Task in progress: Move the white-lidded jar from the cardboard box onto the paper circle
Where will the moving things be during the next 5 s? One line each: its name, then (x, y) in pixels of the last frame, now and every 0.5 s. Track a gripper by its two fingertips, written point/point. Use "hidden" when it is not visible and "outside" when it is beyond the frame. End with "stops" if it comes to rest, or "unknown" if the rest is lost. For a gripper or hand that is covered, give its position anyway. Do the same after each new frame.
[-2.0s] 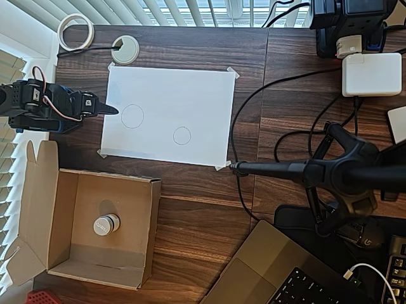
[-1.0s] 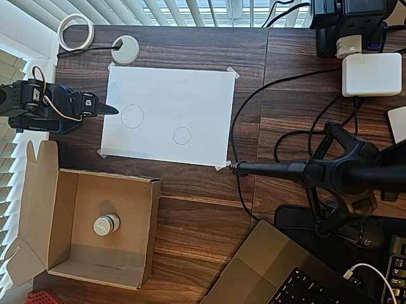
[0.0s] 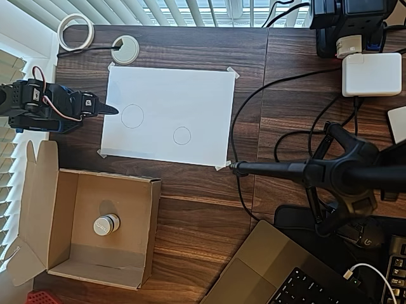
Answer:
gripper: (118, 113)/(118, 113) (118, 110)/(118, 110) (121, 115)/(132, 110) (111, 144)/(128, 135) (73, 238)/(100, 229) (92, 253)/(118, 241) (105, 244)/(130, 229) (106, 238)/(128, 222) (100, 238)/(122, 221) (104, 237)/(122, 223) (106, 236)/(119, 226)

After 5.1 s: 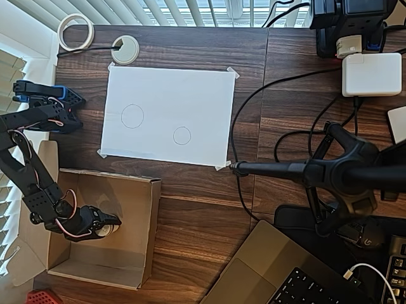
white-lidded small jar: (107, 225) (98, 234) (118, 201) (158, 146) (171, 134) (178, 133) stops
gripper: (106, 236)/(119, 226) (93, 251)/(108, 239) (120, 219)/(134, 201) (166, 150)/(171, 132) (181, 146)/(184, 130) (187, 143)/(189, 127) (187, 144)/(190, 128) stops

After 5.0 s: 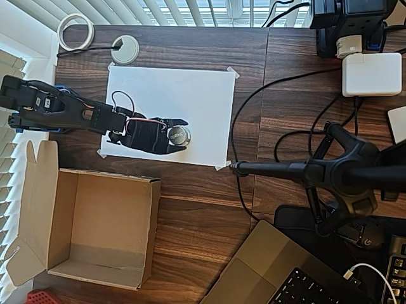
gripper: (187, 147)/(189, 128) (193, 145)/(199, 117) (157, 116)/(163, 92) (126, 110)/(130, 107) (121, 111)/(121, 111) stops

